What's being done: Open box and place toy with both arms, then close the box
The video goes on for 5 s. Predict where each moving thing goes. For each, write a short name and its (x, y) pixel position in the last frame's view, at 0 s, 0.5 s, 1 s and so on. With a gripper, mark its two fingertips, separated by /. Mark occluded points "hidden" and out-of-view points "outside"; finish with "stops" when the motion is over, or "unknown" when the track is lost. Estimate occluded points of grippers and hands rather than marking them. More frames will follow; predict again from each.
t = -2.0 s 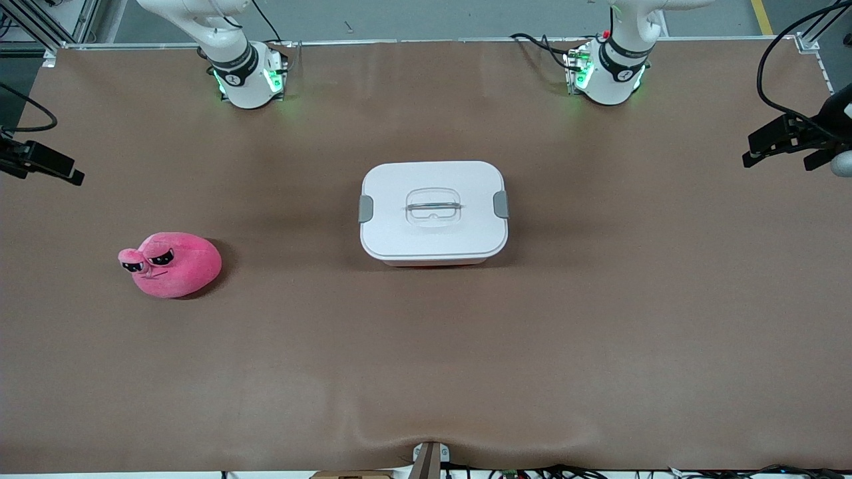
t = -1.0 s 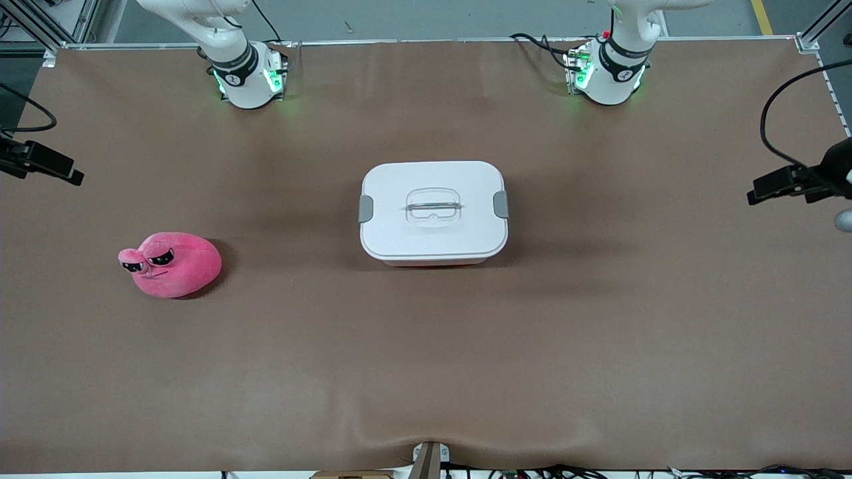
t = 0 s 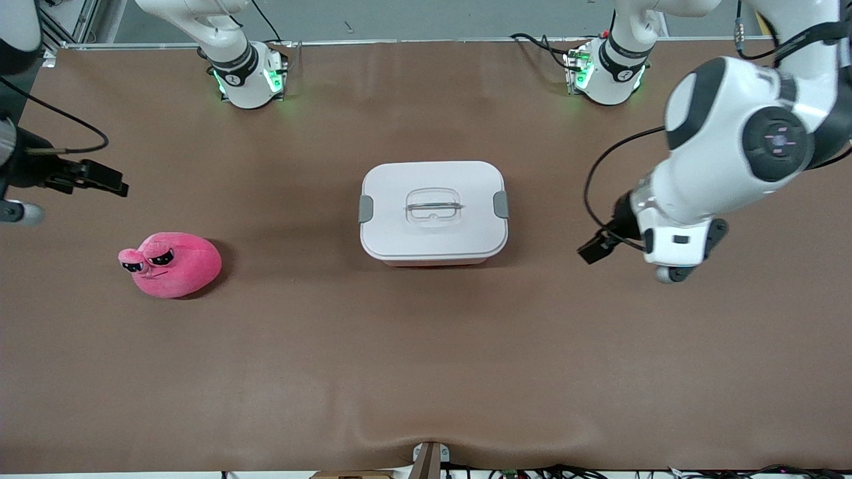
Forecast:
white box lid with handle: (434, 210) (434, 210) (434, 210) (434, 210) (434, 210) (434, 210) (434, 208) (468, 227) (548, 246) (599, 236) (610, 231)
pink plush toy: (173, 265) (173, 265) (173, 265) (173, 265) (173, 265) (173, 265) (173, 265) (173, 265) (174, 265) (175, 265) (191, 278)
robot's left gripper: (582, 253)/(613, 222) (510, 251)/(521, 209) (465, 234)/(468, 193) (438, 227)/(437, 190) (432, 226)/(432, 199) (433, 216)/(433, 210) (432, 205)/(432, 203) (465, 216)/(464, 213) (553, 246)/(552, 243) (615, 231)/(615, 228) (621, 229)/(621, 226)
robot's right gripper: (74, 189)/(125, 192) (100, 208)/(146, 212) (122, 233)/(164, 220) (122, 247)/(161, 228) (118, 248)/(159, 242) (138, 258)/(179, 250) (140, 256)/(181, 249) (142, 257)/(182, 250) (152, 253)/(176, 249) (160, 252)/(166, 251) (159, 264)/(164, 261)

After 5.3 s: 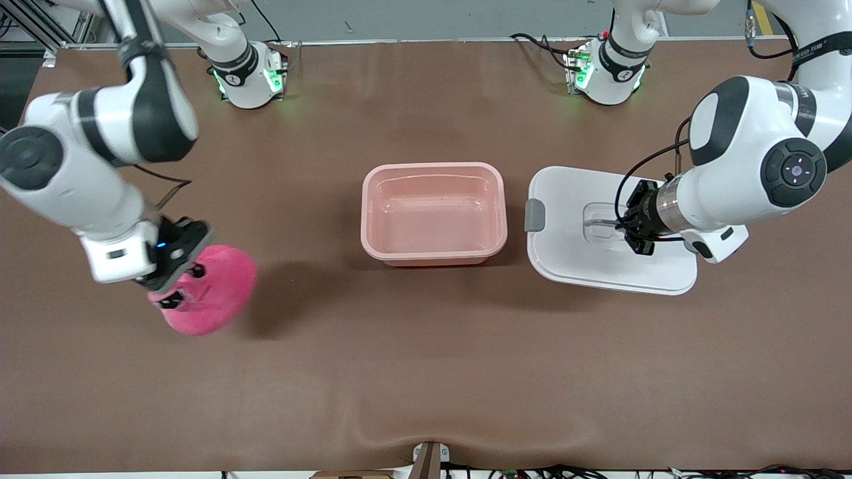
white box lid with handle: (611, 230) (623, 216) (633, 214) (628, 213) (627, 213) (627, 213) (607, 212) (555, 214) (493, 222) (455, 225) (446, 220)
pink plush toy: (204, 289) (305, 251) (346, 208) (363, 200) (368, 201) (413, 209) (437, 215) (441, 217) hidden hidden hidden
robot's left gripper: (620, 227)/(620, 224) (631, 213)/(632, 209) (645, 212)/(646, 209) (639, 211)/(640, 207) (639, 210)/(639, 207) (638, 210)/(639, 207) (630, 210)/(631, 206) (561, 210)/(561, 207) (481, 222)/(481, 219) (450, 218)/(450, 215) (439, 216)/(439, 213)
robot's right gripper: (189, 271)/(193, 266) (307, 206)/(308, 201) (343, 177)/(343, 172) (364, 170)/(364, 165) (380, 171)/(380, 167) (400, 172)/(398, 149) (379, 168)/(384, 135) (237, 234)/(270, 196) (115, 254)/(166, 221) (41, 239)/(97, 214) (32, 190)/(87, 175)

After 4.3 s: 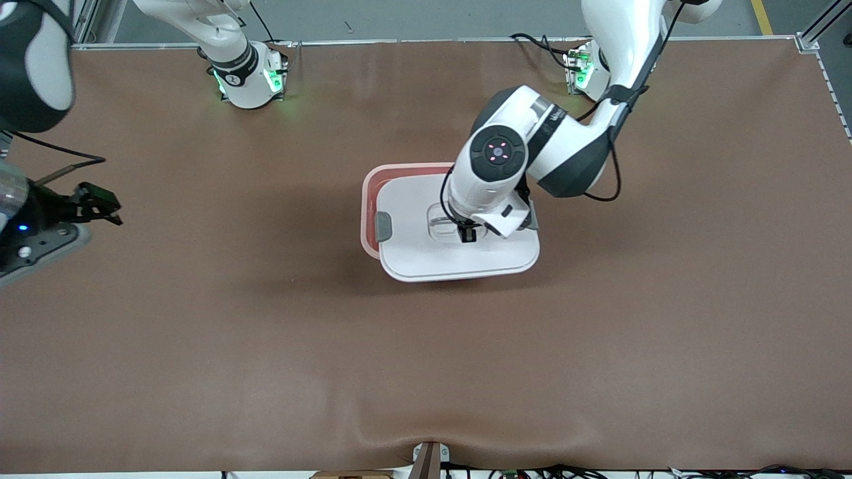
white box lid with handle: (458, 226) (449, 222) (441, 218) (434, 214) stops
robot's left gripper: (458, 221)/(458, 218) (443, 216)/(443, 213) (432, 212)/(432, 209) (433, 212)/(433, 209) (432, 209)/(432, 206) (433, 207)/(433, 204) (432, 205)/(431, 202) (432, 206)/(432, 203) (433, 207)/(432, 201) (480, 226)/(484, 189) (542, 236)/(559, 193)
robot's right gripper: (61, 249)/(115, 221) (30, 210)/(86, 191) (48, 171)/(98, 166) (42, 153)/(92, 151) (53, 148)/(104, 146) (26, 157)/(80, 156) stops

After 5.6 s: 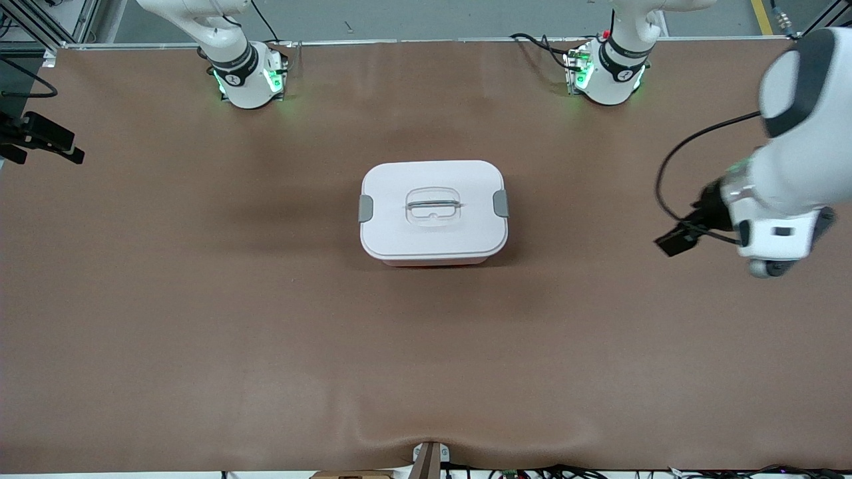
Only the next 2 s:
robot's left gripper: (659, 244)/(692, 210) (744, 188)/(797, 177) (754, 122)/(814, 114) (749, 137)/(807, 131) (745, 139)/(803, 134)

